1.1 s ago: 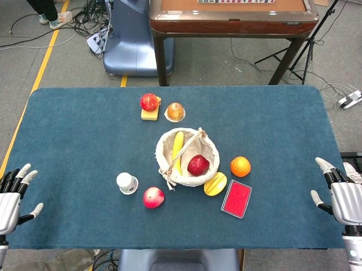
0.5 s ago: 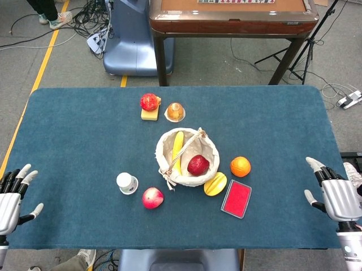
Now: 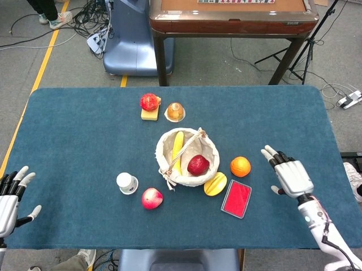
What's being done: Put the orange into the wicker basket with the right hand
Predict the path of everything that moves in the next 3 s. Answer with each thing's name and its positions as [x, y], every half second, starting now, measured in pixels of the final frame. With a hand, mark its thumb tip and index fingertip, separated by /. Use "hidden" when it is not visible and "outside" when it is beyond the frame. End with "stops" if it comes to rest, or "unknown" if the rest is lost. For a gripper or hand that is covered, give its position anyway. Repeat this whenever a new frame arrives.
orange: [240, 167] [240, 167] [240, 166] [234, 164] [219, 162] [196, 157] [183, 162]
right robot hand: [272, 187]/[262, 150] [252, 180]/[239, 147] [244, 178]/[232, 151] [236, 175]/[227, 152] [221, 175]/[212, 150] [225, 173]/[214, 141] [263, 180]/[257, 146]

